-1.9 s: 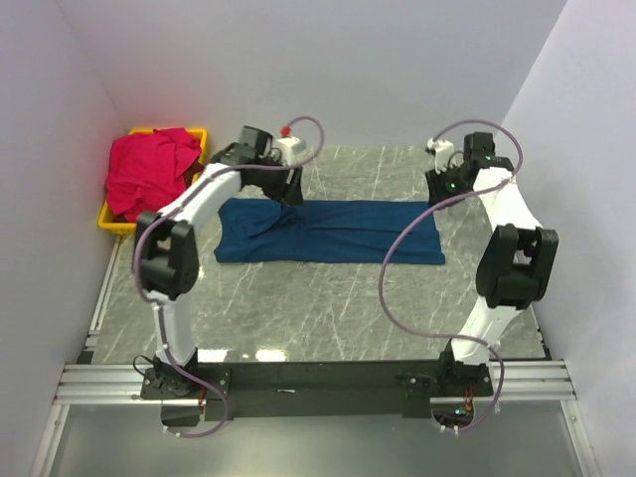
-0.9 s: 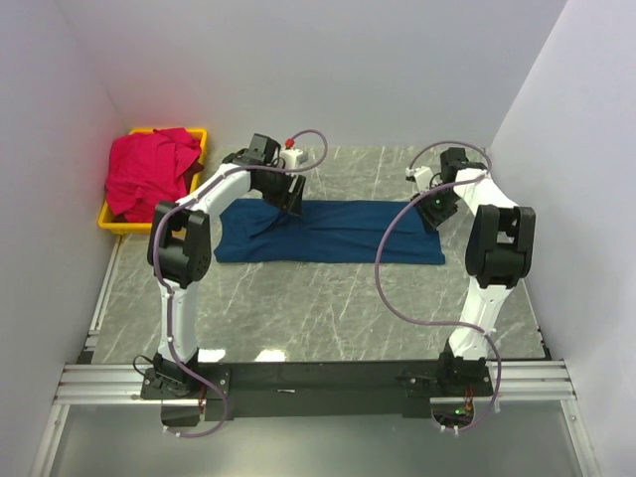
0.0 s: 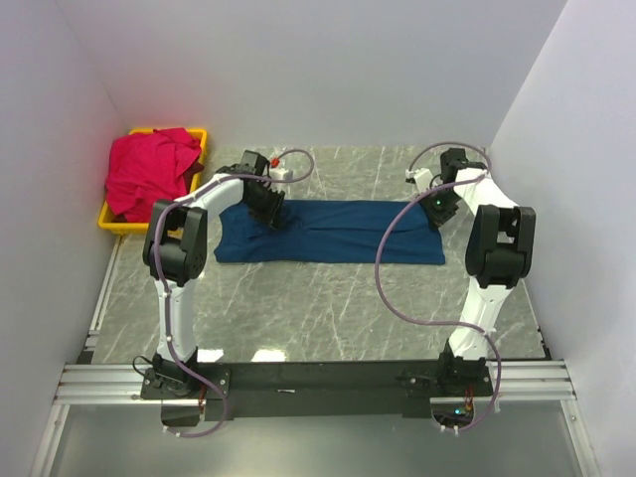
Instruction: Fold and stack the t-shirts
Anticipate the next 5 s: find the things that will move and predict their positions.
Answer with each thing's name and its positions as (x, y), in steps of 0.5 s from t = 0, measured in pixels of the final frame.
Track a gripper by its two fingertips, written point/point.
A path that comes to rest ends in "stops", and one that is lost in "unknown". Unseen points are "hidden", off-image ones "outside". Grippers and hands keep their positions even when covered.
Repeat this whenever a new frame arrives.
robot's left gripper: (275, 227)/(279, 229) (273, 231)/(276, 232) (273, 231)/(277, 232) (260, 225)/(270, 228) (247, 223)/(260, 224) (234, 224)/(247, 221) (243, 234)/(254, 231) (248, 235)/(256, 232) (250, 235)/(255, 233) (252, 220)/(252, 220) (242, 203)/(243, 202)
robot's right gripper: (432, 229)/(432, 229) (437, 228)/(437, 228) (436, 224)/(439, 221) (421, 222)/(426, 219) (384, 224)/(389, 220) (311, 191)/(319, 186) (275, 205)/(284, 197) (273, 205)/(282, 197) (275, 214)/(283, 208) (281, 210)/(281, 210) (287, 199)/(287, 199)

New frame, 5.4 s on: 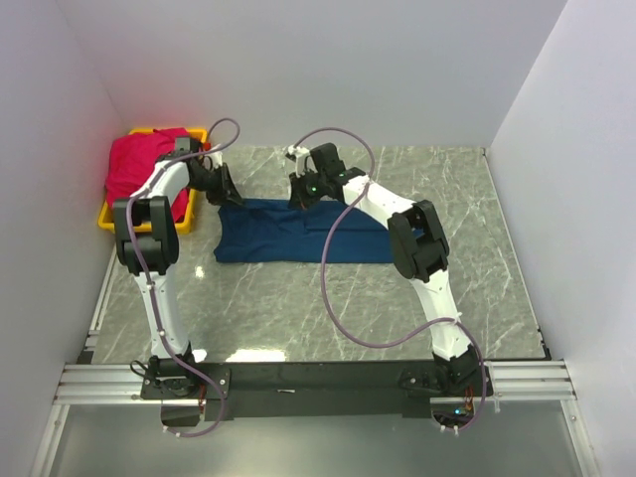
blue t-shirt with cartoon print: (329, 232) (329, 232) (329, 232) (329, 232) (329, 232) (328, 232) (320, 247) (316, 253) (317, 255) stops
robot's left gripper: (245, 204)/(245, 204) (248, 222)/(248, 222) (246, 222)/(246, 222) (238, 228)/(239, 228) (229, 230)/(239, 227) (266, 234)/(267, 234) (263, 200)/(267, 200) (256, 173)/(262, 173) (266, 220)/(267, 220) (294, 203)/(298, 203) (270, 188)/(278, 189)
robot's right gripper: (290, 206)/(290, 206) (296, 204)/(296, 204) (294, 207)/(294, 207) (303, 224)/(303, 224) (326, 220)/(327, 218) (394, 226)/(395, 225) (372, 286)/(373, 285) (352, 260)/(353, 260) (353, 290)/(354, 290) (325, 322)/(326, 321) (313, 218)/(314, 217)

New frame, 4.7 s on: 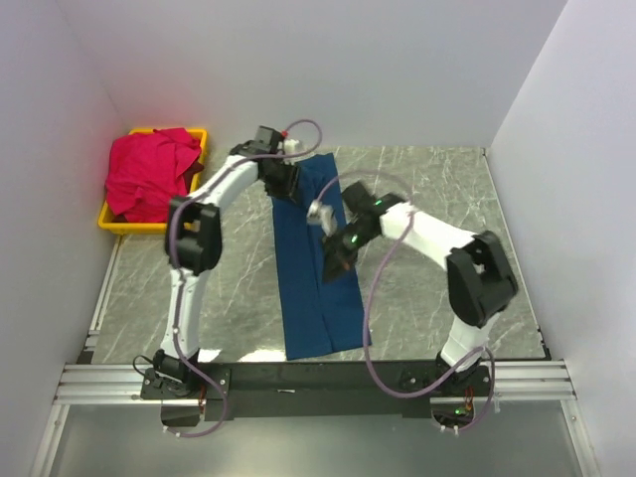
blue t-shirt with cartoon print: (318, 258) (318, 258) (317, 256) (310, 245) (307, 238) (307, 237) (307, 237) (307, 237) (307, 237) (307, 239) (308, 233)
robot's left gripper: (289, 200)/(298, 202) (277, 208)/(283, 209) (281, 221)/(285, 221) (281, 207)/(285, 206) (271, 192)/(293, 189) (216, 162)/(241, 186) (243, 301)/(245, 326) (264, 306)/(262, 327) (268, 313)/(266, 330) (267, 320)/(267, 321) (266, 308)/(266, 308)
robot's right gripper: (323, 282)/(324, 281) (309, 212)/(310, 212) (318, 211)/(320, 211) (325, 194)/(326, 194) (326, 181)/(337, 181) (359, 170)/(382, 148) (346, 318)/(350, 296) (334, 332)/(334, 313) (337, 336)/(336, 322) (333, 325)/(333, 325) (338, 309)/(338, 309)

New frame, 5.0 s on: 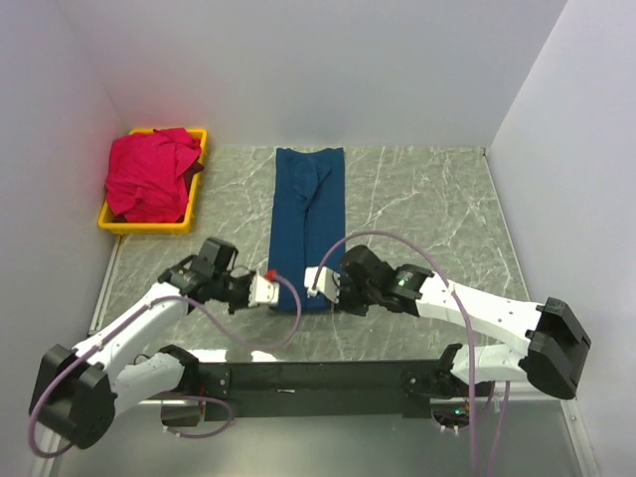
blue t-shirt with cartoon print: (308, 232) (308, 218) (308, 210) (308, 208) (308, 206) (308, 206) (308, 206) (308, 206) (307, 207) (313, 221) (315, 253)
robot's left gripper: (266, 304)/(266, 304) (268, 248)/(268, 248) (269, 211)/(269, 211) (272, 204)/(272, 205) (272, 203)/(272, 203) (259, 188)/(266, 205) (265, 232)/(269, 251) (272, 242)/(273, 261) (273, 254)/(273, 254) (268, 233)/(268, 233) (264, 311)/(264, 311)
robot's right gripper: (338, 305)/(338, 305) (334, 253)/(334, 253) (332, 221)/(332, 221) (335, 216)/(335, 216) (337, 212)/(337, 212) (339, 210)/(345, 201) (334, 251)/(337, 243) (335, 260)/(337, 253) (339, 255)/(339, 255) (350, 226)/(350, 226) (361, 306)/(361, 306)

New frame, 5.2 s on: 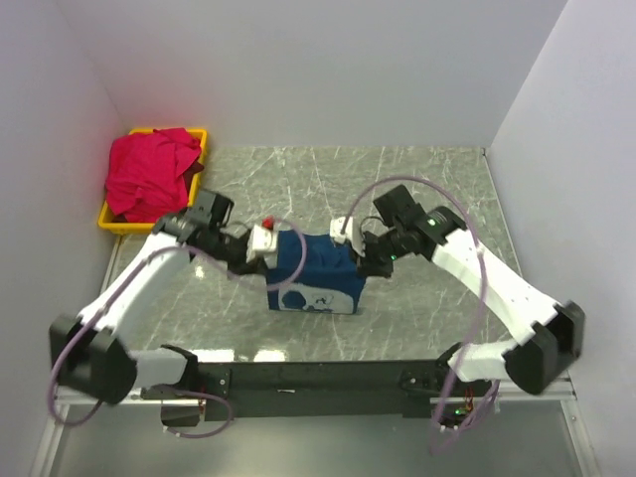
blue t-shirt with cartoon print: (315, 272) (310, 265) (314, 295) (315, 300) (315, 301) (315, 301) (314, 303) (316, 311) (315, 311) (315, 308) (317, 303)
robot's left gripper: (268, 274)/(268, 274) (281, 234)/(281, 234) (277, 276)/(278, 279) (299, 251)/(300, 268) (319, 259)/(317, 272) (321, 269)/(320, 279) (315, 283)/(316, 284) (321, 284)/(321, 284) (318, 288)/(318, 288) (326, 274)/(326, 274) (328, 263)/(328, 263)
robot's right gripper: (358, 275)/(358, 275) (351, 248)/(351, 248) (352, 277)/(352, 277) (344, 237)/(345, 235) (321, 252)/(322, 252) (316, 256)/(318, 256) (325, 249)/(327, 249) (321, 256)/(323, 256) (309, 282)/(310, 282) stops

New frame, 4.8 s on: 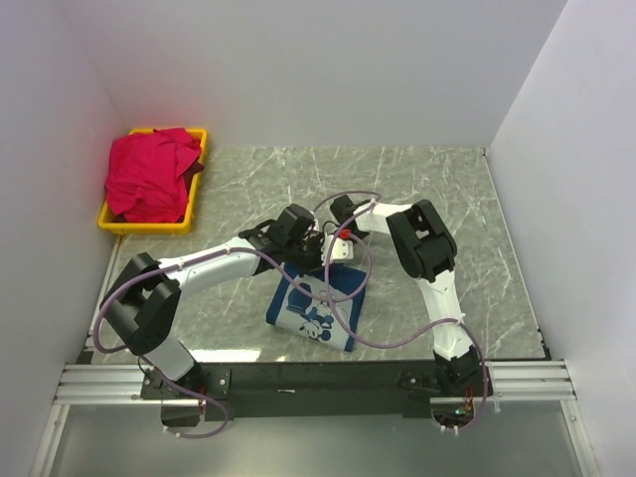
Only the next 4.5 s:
robot's left gripper: (328, 266)/(328, 266) (325, 268)/(325, 268) (323, 281)/(323, 281) (329, 277)/(329, 277) (327, 268)/(327, 268) (329, 273)/(327, 280) (299, 230)/(301, 250) (281, 248)/(287, 262) (288, 255)/(294, 263) (291, 256)/(295, 262)
robot's right gripper: (308, 284)/(310, 284) (310, 283)/(311, 284) (315, 265)/(317, 265) (310, 273)/(311, 273) (308, 276)/(310, 276) (314, 256)/(320, 253) (363, 233)/(372, 231) (358, 270)/(366, 269) (354, 276)/(359, 274) (356, 278)/(362, 276)

